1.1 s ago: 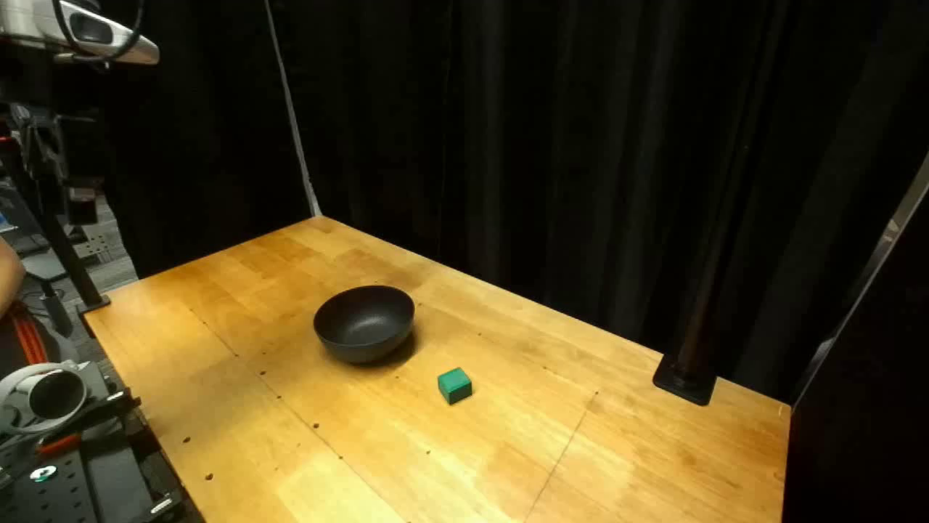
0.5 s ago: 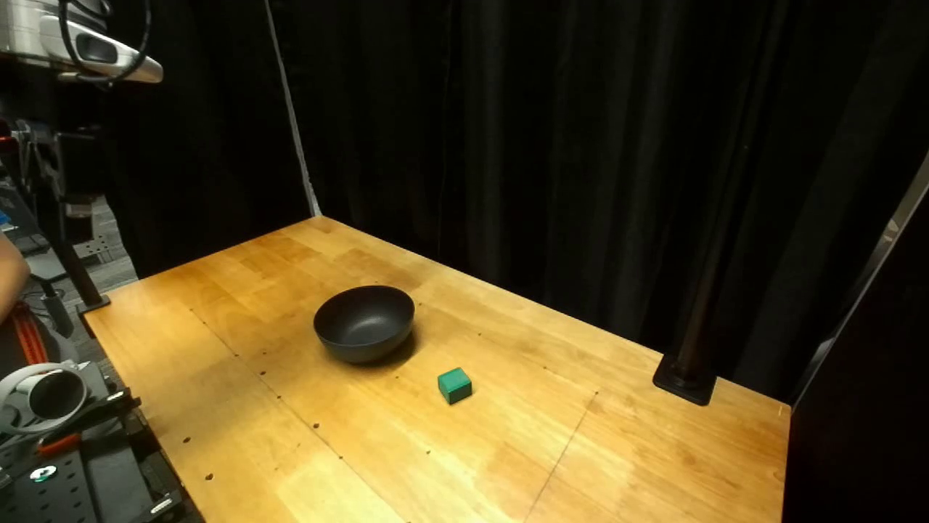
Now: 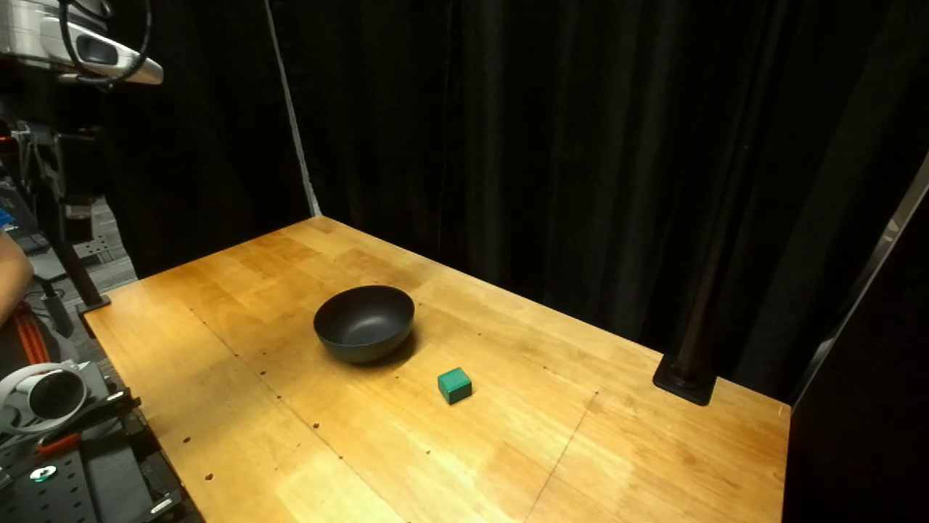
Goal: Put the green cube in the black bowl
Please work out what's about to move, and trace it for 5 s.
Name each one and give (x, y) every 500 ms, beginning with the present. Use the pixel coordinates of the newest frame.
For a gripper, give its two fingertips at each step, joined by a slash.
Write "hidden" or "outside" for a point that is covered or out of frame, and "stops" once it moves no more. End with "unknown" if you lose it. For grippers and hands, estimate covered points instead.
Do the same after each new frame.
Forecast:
gripper: (80, 240)/(54, 230) (80, 240)/(54, 230) (80, 240)/(54, 230) (80, 240)/(54, 230) (80, 240)/(54, 230) (78, 243)/(53, 233) (84, 247)/(63, 236) (101, 264)/(84, 250) (102, 263)/(84, 249) (102, 263)/(84, 249) (120, 237)/(114, 236)

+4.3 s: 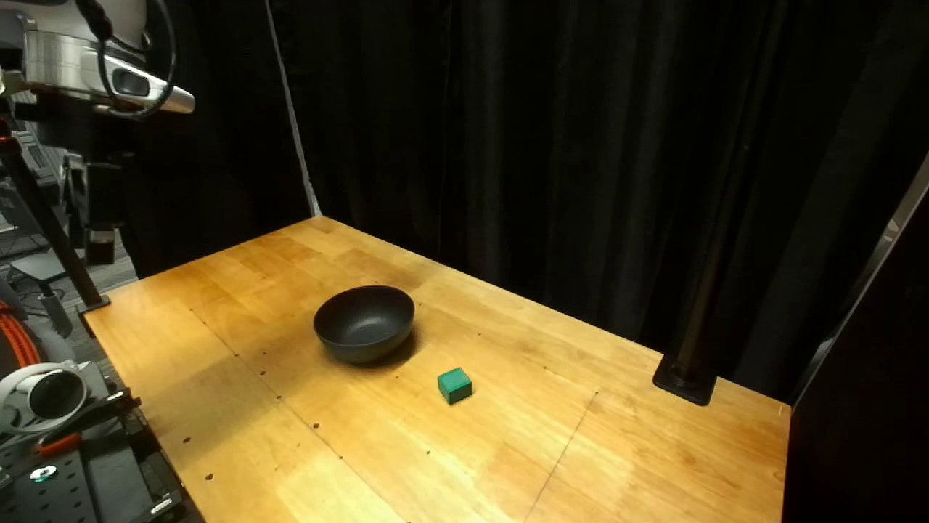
green cube: (454, 385) (454, 385) (454, 385) (454, 385) (454, 385) (454, 385) (454, 385) (454, 385) (456, 385) (458, 376) (463, 323)
gripper: (102, 263)/(84, 249) (105, 260)/(88, 248) (147, 223)/(155, 230) (256, 281)/(278, 276) (339, 354)/(372, 335) (360, 368)/(399, 350) (372, 378)/(419, 360) (412, 378)/(463, 364) (437, 397)/(485, 389) (446, 393)/(474, 390) (455, 342)/(480, 335)

